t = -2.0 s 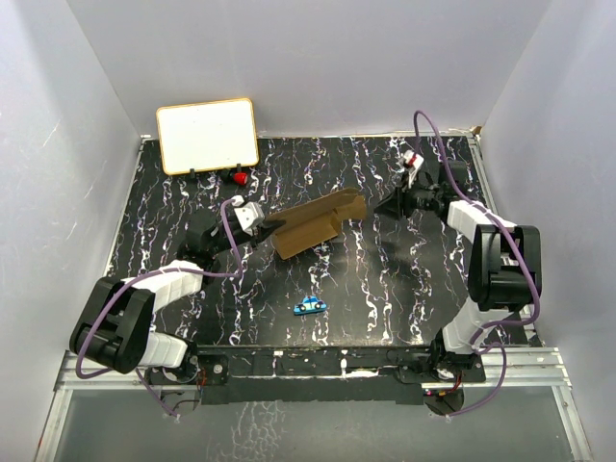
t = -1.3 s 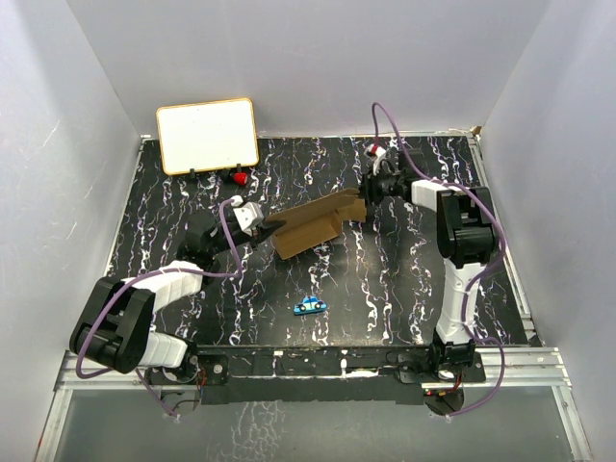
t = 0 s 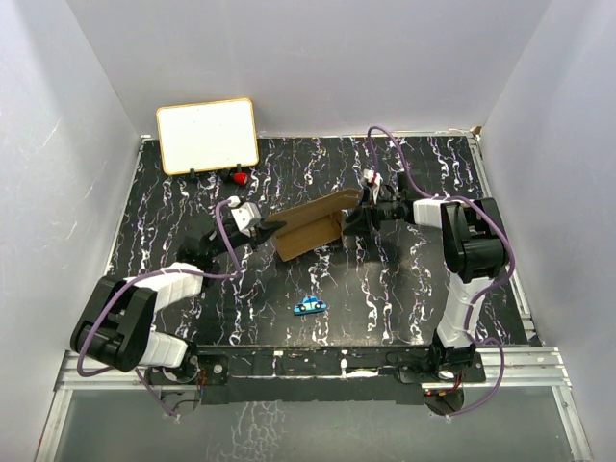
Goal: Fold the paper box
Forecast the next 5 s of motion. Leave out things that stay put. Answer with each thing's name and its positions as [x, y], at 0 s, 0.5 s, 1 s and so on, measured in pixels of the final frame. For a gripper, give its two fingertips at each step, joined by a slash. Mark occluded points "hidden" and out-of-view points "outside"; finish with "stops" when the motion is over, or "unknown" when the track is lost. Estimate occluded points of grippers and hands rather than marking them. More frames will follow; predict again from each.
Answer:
brown cardboard box: [313, 223] [313, 222] [314, 221] [314, 221] [314, 222] [313, 218] [312, 212] [321, 220] [335, 235] [337, 240] [340, 244]
robot's left gripper: [286, 221]/[287, 223] [288, 222]/[289, 224] [290, 223]/[290, 224] [290, 224]/[291, 225] [290, 224]/[291, 226] [290, 227]/[291, 228] [281, 211]/[291, 223] [267, 200]/[287, 209] [267, 208]/[284, 205] [281, 224]/[297, 217] [302, 237]/[311, 232]
robot's right gripper: [343, 231]/[345, 221] [339, 224]/[343, 215] [336, 216]/[339, 207] [334, 219]/[338, 212] [334, 222]/[337, 216] [335, 219]/[336, 217] [337, 206]/[338, 204] [350, 210]/[351, 209] [368, 234]/[369, 233] stops

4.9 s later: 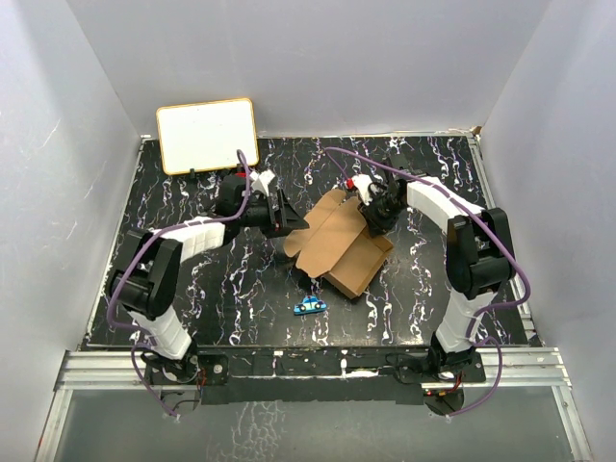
brown cardboard box: [339, 244] [343, 245] [343, 245] [344, 245] [344, 241] [343, 242] [343, 242] [343, 239] [340, 236] [334, 224] [329, 226]
robot's left gripper: [297, 232]/[309, 226] [308, 233]/[309, 233] [308, 233]/[309, 233] [309, 233]/[309, 233] [310, 230]/[311, 230] [310, 231]/[310, 231] [310, 230]/[311, 230] [311, 227]/[312, 226] [310, 222]/[311, 222] [307, 210]/[308, 210] [295, 205]/[308, 208]
robot's right gripper: [371, 236]/[373, 234] [372, 237]/[374, 235] [376, 246]/[380, 241] [381, 245]/[381, 244] [383, 239]/[384, 237] [379, 242]/[382, 238] [378, 241]/[381, 238] [381, 240]/[381, 239] [374, 245]/[381, 236] [377, 220]/[386, 211] [368, 236]/[373, 226]

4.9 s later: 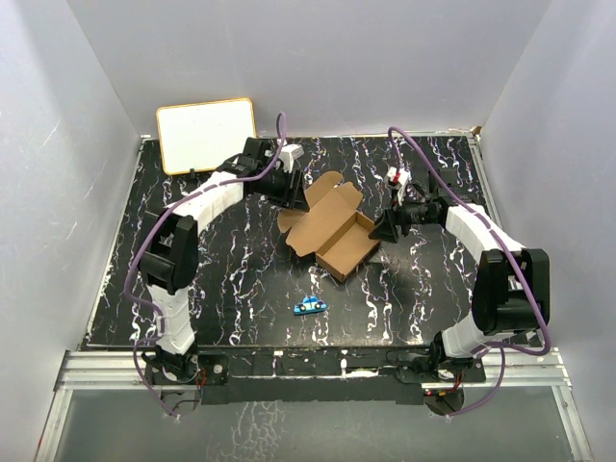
blue toy car: [310, 306] [310, 306] [310, 306] [310, 306] [310, 306] [311, 306] [312, 306] [312, 303] [311, 281] [308, 241] [327, 238]
robot's left gripper: [299, 207]/[309, 210] [261, 198]/[279, 200] [291, 242]/[306, 253] [294, 262]/[308, 279] [306, 299]/[313, 325] [310, 293]/[315, 322] [313, 299]/[315, 316] [312, 299]/[314, 312] [309, 279]/[315, 291] [301, 237]/[309, 243] [329, 239]/[337, 241]
robot's right gripper: [368, 235]/[374, 224] [370, 239]/[374, 229] [371, 239]/[374, 228] [371, 238]/[374, 228] [371, 238]/[374, 228] [371, 238]/[374, 228] [371, 238]/[374, 228] [361, 238]/[364, 230] [342, 221]/[343, 219] [349, 235]/[350, 234] [355, 250]/[356, 248]

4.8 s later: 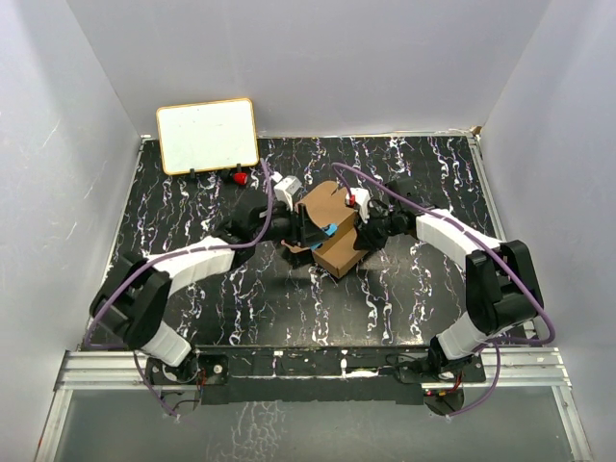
blue toy car: [322, 235] [337, 244] [350, 254] [350, 256] [350, 258] [350, 259] [351, 259] [351, 259] [351, 259] [351, 260] [338, 262]
robot's left gripper: [321, 234]/[329, 236] [338, 245]/[347, 247] [347, 252]/[357, 254] [343, 250]/[358, 254] [330, 235]/[348, 242] [257, 228]/[283, 223] [274, 246]/[288, 234] [286, 235]/[292, 229] [291, 229]/[293, 227] [294, 224]/[295, 223] [291, 215]/[293, 215]
robot's right gripper: [353, 247]/[354, 246] [359, 252]/[359, 250] [361, 251]/[361, 250] [361, 251]/[362, 250] [360, 252]/[361, 250] [362, 247]/[363, 244] [366, 241]/[367, 239] [366, 241]/[367, 238] [367, 240]/[369, 237] [373, 219]/[377, 214] [373, 188]/[381, 181]

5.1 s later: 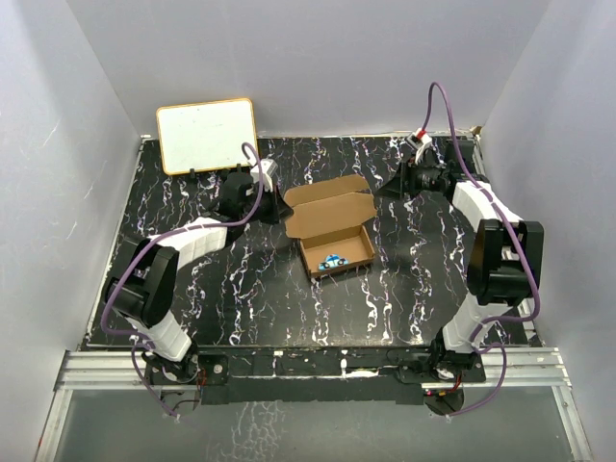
brown cardboard box: [331, 224] [328, 227] [327, 228] [326, 226] [323, 212] [323, 197] stops
blue toy car: [333, 263] [323, 263] [318, 264] [316, 262] [317, 248] [318, 230] stops
robot's left gripper: [292, 211]/[293, 211] [291, 207]/[292, 208] [292, 207]/[293, 207] [291, 206]/[292, 207] [288, 194]/[290, 194] [286, 182]/[291, 183] [274, 185]/[290, 187] [255, 176]/[270, 176] [271, 185]/[281, 186] [279, 187]/[286, 189] [279, 189]/[284, 190]
robot's right gripper: [375, 192]/[384, 187] [375, 204]/[381, 201] [366, 213]/[370, 210] [365, 210]/[365, 210] [360, 194]/[361, 194] [357, 178]/[358, 178] stops

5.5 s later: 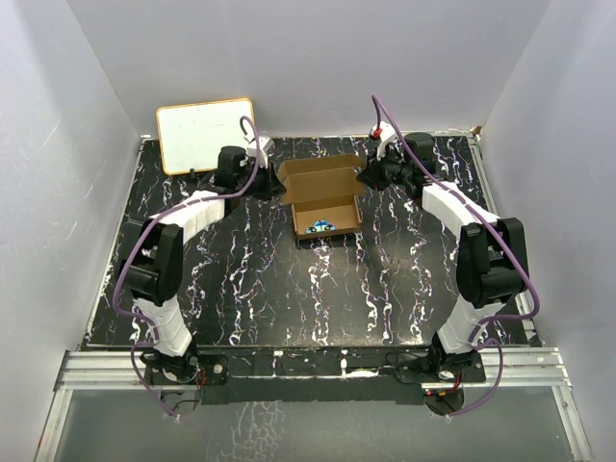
brown cardboard box: [323, 194] [325, 193] [327, 191] [329, 195] [330, 197] [330, 201] [330, 205] [330, 210] stops
blue toy car: [321, 227] [320, 221] [320, 214] [321, 217] [322, 219] stops
robot's left gripper: [286, 190]/[287, 190] [292, 186]/[293, 186] [293, 178]/[295, 178] [296, 188]/[297, 188] [298, 190]/[299, 190] [298, 194]/[300, 194] [299, 199]/[300, 199] [298, 207]/[299, 207] [298, 209]/[300, 209] [291, 212]/[303, 212] [272, 184]/[288, 186]
robot's right gripper: [357, 177]/[357, 177] [357, 176]/[358, 175] [355, 171]/[356, 171] [357, 181]/[358, 180] [358, 184]/[359, 184] [358, 188]/[359, 188] [358, 193]/[360, 192] [357, 199]/[359, 199] [359, 205]/[361, 205] stops

